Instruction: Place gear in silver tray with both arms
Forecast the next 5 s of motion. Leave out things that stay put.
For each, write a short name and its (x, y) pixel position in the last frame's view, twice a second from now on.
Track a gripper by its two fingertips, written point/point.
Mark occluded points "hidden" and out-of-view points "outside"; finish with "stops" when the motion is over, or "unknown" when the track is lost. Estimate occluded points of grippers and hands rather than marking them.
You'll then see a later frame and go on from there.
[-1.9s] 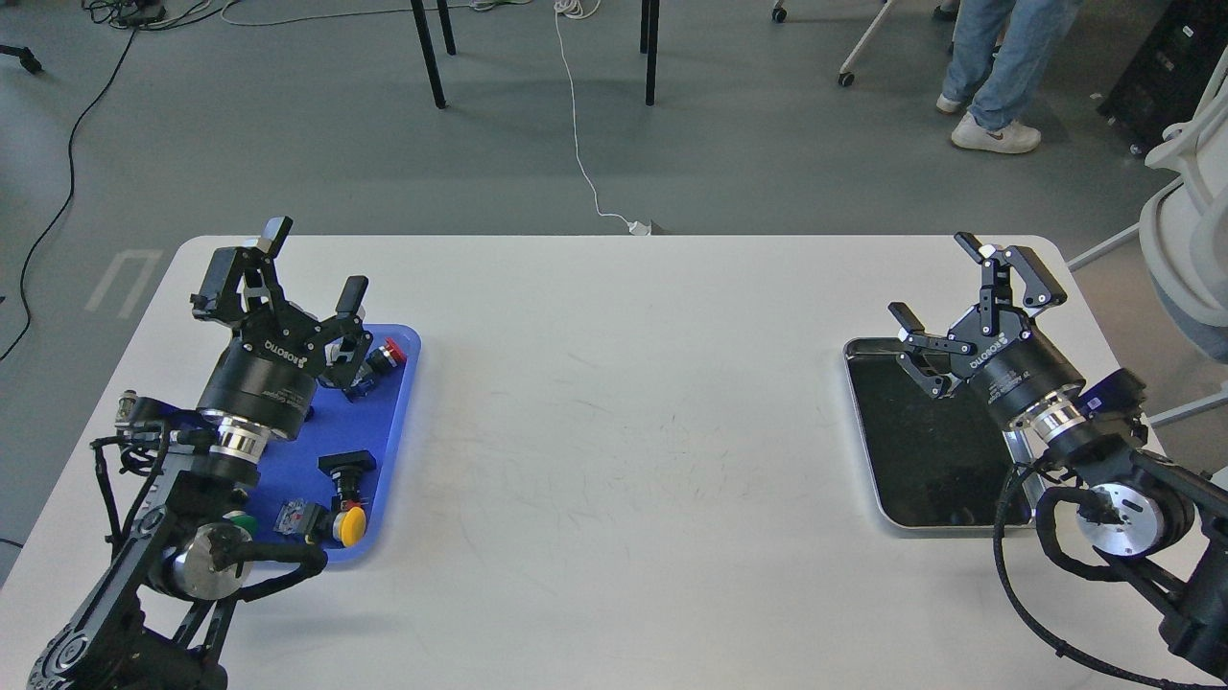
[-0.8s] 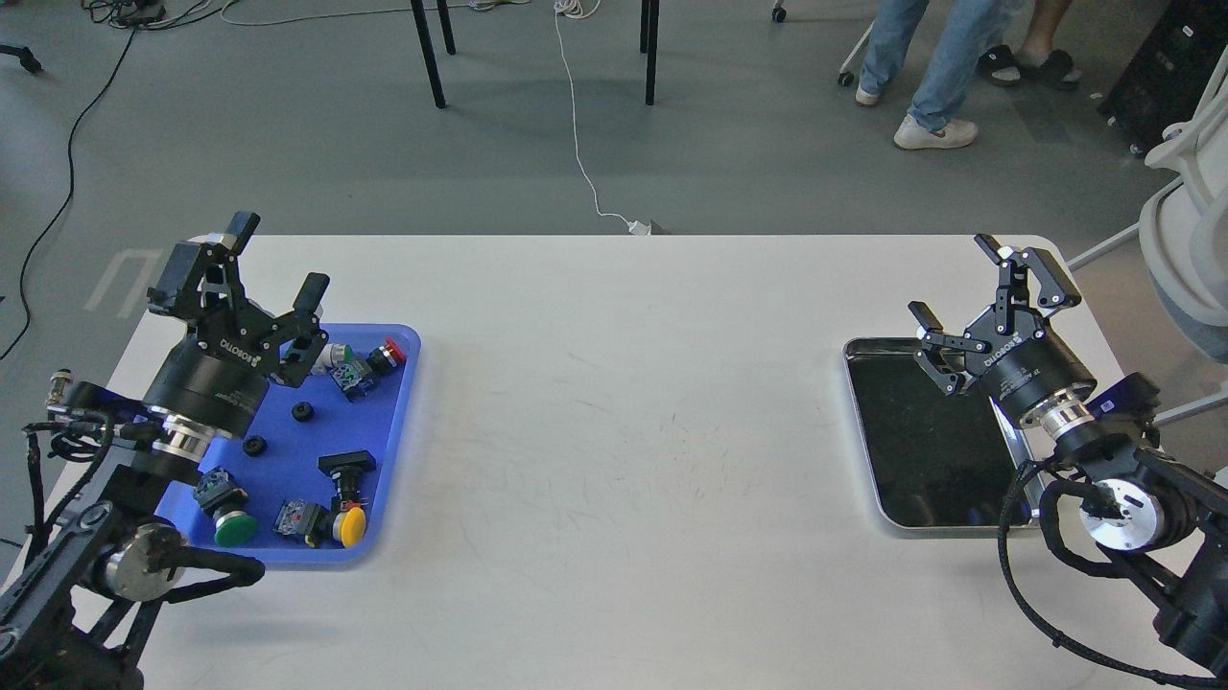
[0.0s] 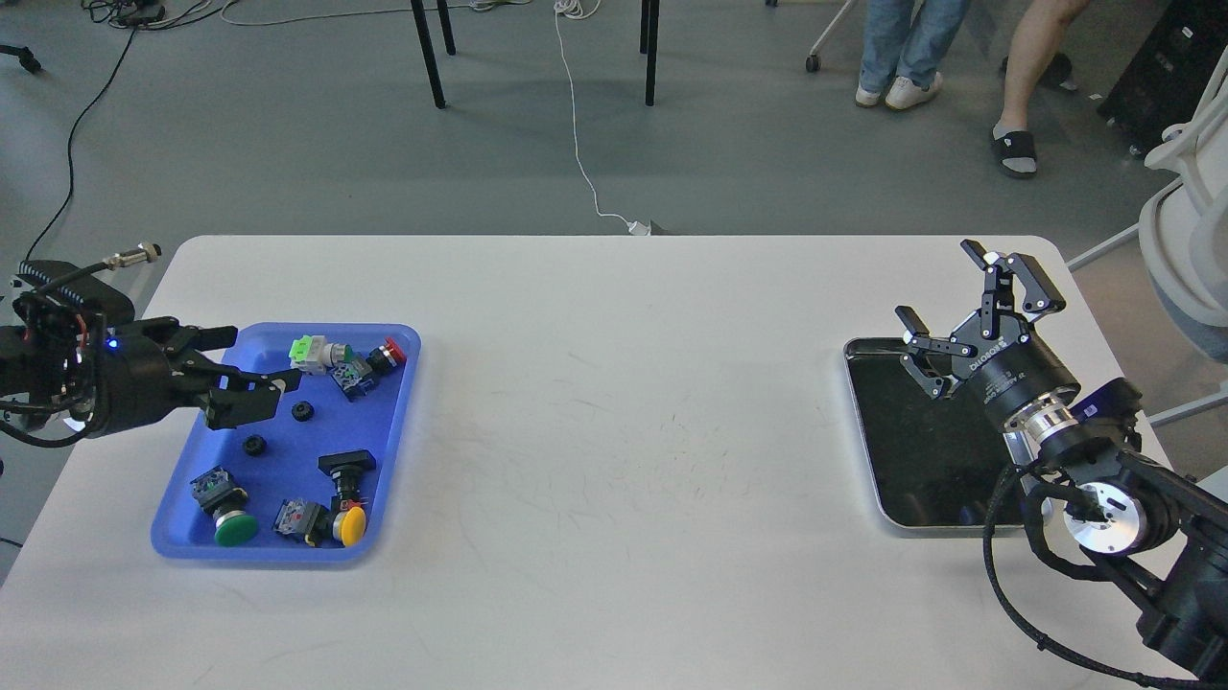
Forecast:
small black gear: (253, 445) (253, 445) (253, 445) (258, 444) (294, 421) (434, 347) (583, 349) (673, 408) (679, 426) (667, 436) (656, 447)
robot's left gripper: (298, 377)/(239, 341) (284, 438)/(241, 407) (274, 450)/(244, 429) (268, 443)/(257, 436) (278, 415)/(267, 406) (394, 279)/(384, 267) (602, 359)/(596, 346) (684, 410)/(678, 396) (685, 430)/(679, 415) (668, 452)/(662, 436) (674, 467)/(653, 412)
robot's right gripper: (965, 244)/(903, 304) (969, 243)/(907, 303) (970, 241)/(907, 301) (971, 240)/(908, 300) (972, 239)/(909, 299) (978, 231)/(914, 292) (958, 127)/(900, 201) (892, 48)/(850, 133) (885, 46)/(846, 132) (880, 57)/(843, 143) (879, 61)/(843, 146)

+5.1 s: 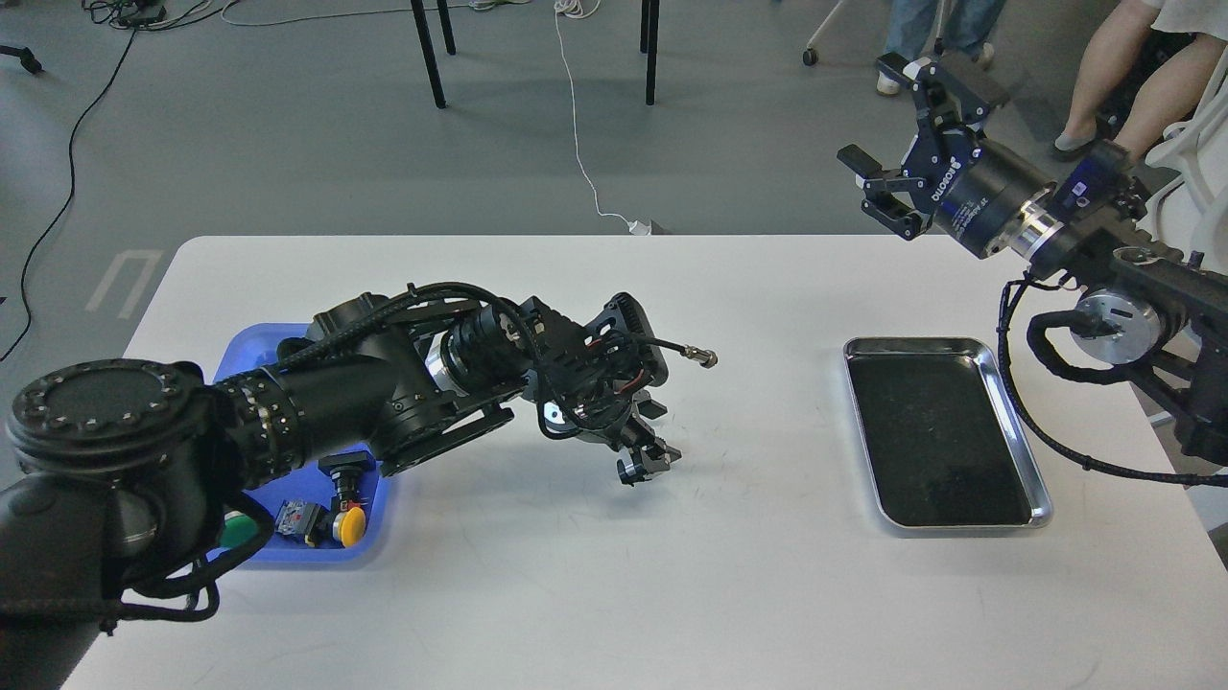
robot's left gripper: (677, 465)/(655, 405) (629, 344)/(582, 308) (447, 202)/(456, 254) (306, 143)/(364, 207) (312, 156)/(371, 219) (311, 171)/(370, 233) (314, 179)/(372, 240) (305, 188)/(363, 249) stops
robot's right gripper: (882, 63)/(845, 147) (926, 110)/(889, 190) (858, 171)/(854, 240) (683, 296)/(735, 302) (631, 432)/(672, 380) (657, 451)/(687, 394) (649, 460)/(674, 412) (655, 476)/(677, 435) (653, 462)/(674, 424) (655, 464)/(669, 438) (657, 457)/(664, 445)

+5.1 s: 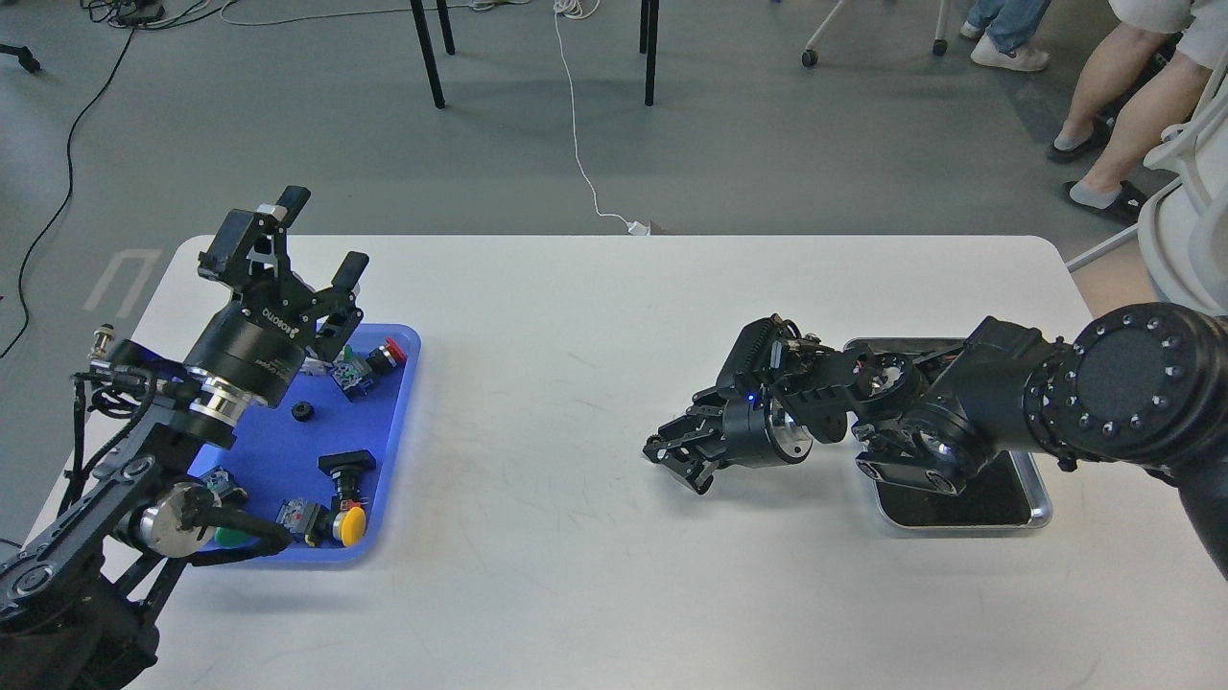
small black gear: (656, 447) (697, 421) (753, 385) (862, 363) (942, 386) (925, 394) stops
robot's left gripper: (298, 193)/(358, 253) (300, 193)/(359, 253) (302, 189)/(363, 250) (312, 191)/(372, 251) (320, 189)/(381, 249) (328, 190)/(389, 251) (330, 191)/(391, 251) (332, 196)/(392, 256) (349, 218)/(410, 276) (400, 263)/(421, 315) (351, 402)/(296, 379)
robot's right gripper: (657, 457)/(664, 444) (647, 436)/(654, 424) (639, 402)/(646, 389) (892, 374)/(901, 361) (935, 397)/(945, 383) (921, 404)/(933, 386) (900, 407)/(939, 357) (815, 259)/(865, 262) (834, 204)/(816, 271) (853, 217)/(815, 286) (841, 227)/(805, 296)

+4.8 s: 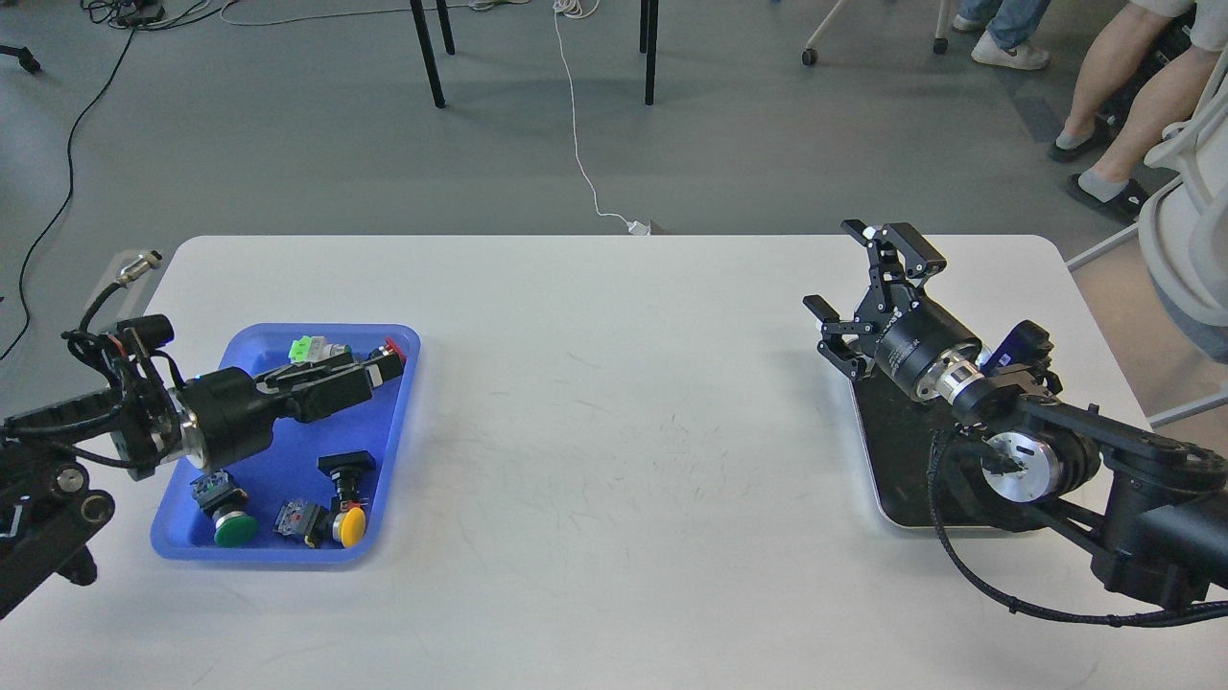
small black gear: hidden (301, 410) (301, 410) (307, 389) (335, 294) (522, 324) (686, 424) (706, 452) (691, 459) (681, 465) (679, 466)
robot's left gripper: (390, 372)/(343, 368) (323, 410)/(275, 380) (322, 419)/(296, 402) (315, 410)/(305, 404) (335, 274)/(324, 263) (556, 331)/(548, 316) (711, 436)/(704, 422) (718, 468)/(711, 454) (695, 464)/(689, 450) (695, 485)/(676, 445) (738, 466)/(707, 399)
robot's right gripper: (845, 225)/(809, 294) (845, 230)/(810, 298) (845, 230)/(810, 298) (846, 229)/(811, 297) (851, 220)/(815, 289) (838, 55)/(798, 140) (802, 2)/(771, 96) (800, 28)/(773, 117) (801, 39)/(774, 127) (806, 41)/(779, 129) (835, 45)/(806, 132)

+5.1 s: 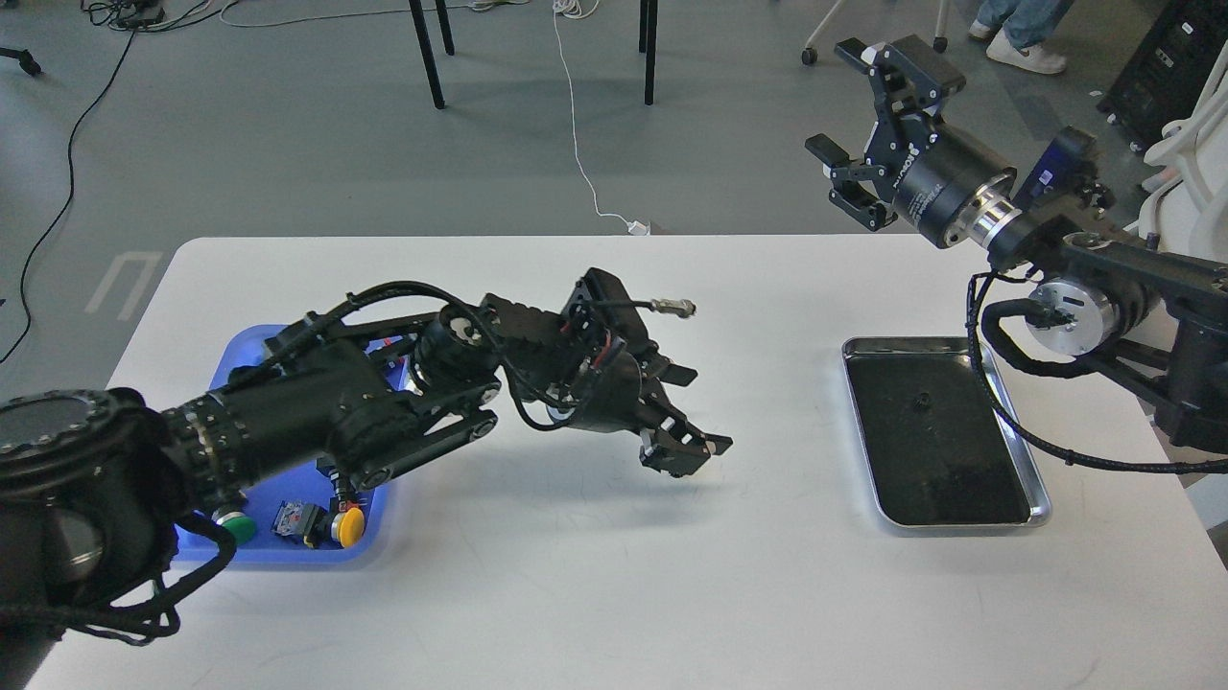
small black gear: (679, 466) (679, 466) (679, 466) (679, 466) (679, 466) (679, 466) (679, 466) (679, 466) (679, 466) (679, 466) (711, 440)
robot's left gripper: (720, 428)/(682, 370) (528, 206)/(511, 244) (347, 128)/(396, 193) (282, 93)/(351, 162) (293, 108)/(359, 178) (293, 113)/(358, 183) stops
robot's right gripper: (846, 53)/(817, 140) (865, 96)/(836, 178) (857, 117)/(836, 197) (837, 135)/(829, 209) (768, 278)/(817, 279) (730, 453)/(769, 402) (672, 498)/(693, 440) (662, 505)/(681, 451) (666, 494)/(680, 454) (671, 481)/(679, 459) (682, 473)/(686, 460)

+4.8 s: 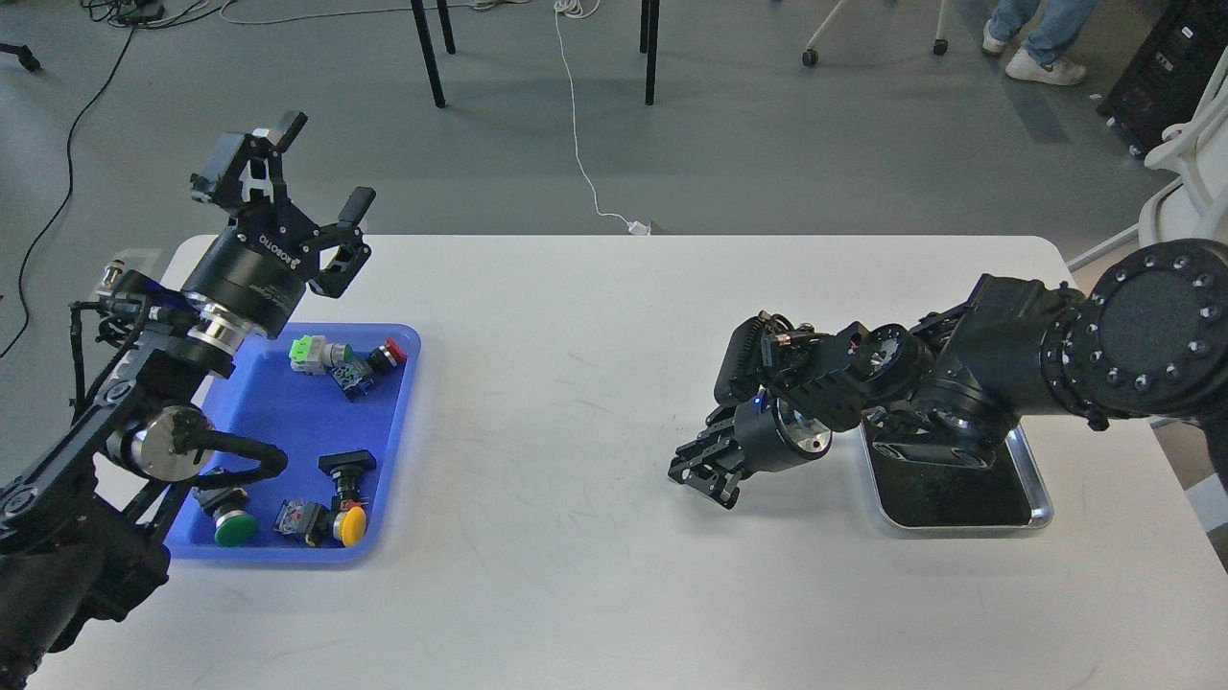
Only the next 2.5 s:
small black gear: (681, 464) (777, 386) (909, 395) (963, 435) (949, 451) (944, 456)
robot's left gripper: (297, 120)/(364, 188) (299, 120)/(367, 189) (324, 126)/(390, 194) (332, 127)/(398, 195) (333, 128)/(399, 196) (333, 138)/(398, 205)
robot's right gripper: (681, 476)/(686, 463) (735, 389)/(741, 377) (952, 409)/(961, 398) (960, 450)/(970, 439) (940, 467)/(961, 444) (868, 360)/(920, 336)

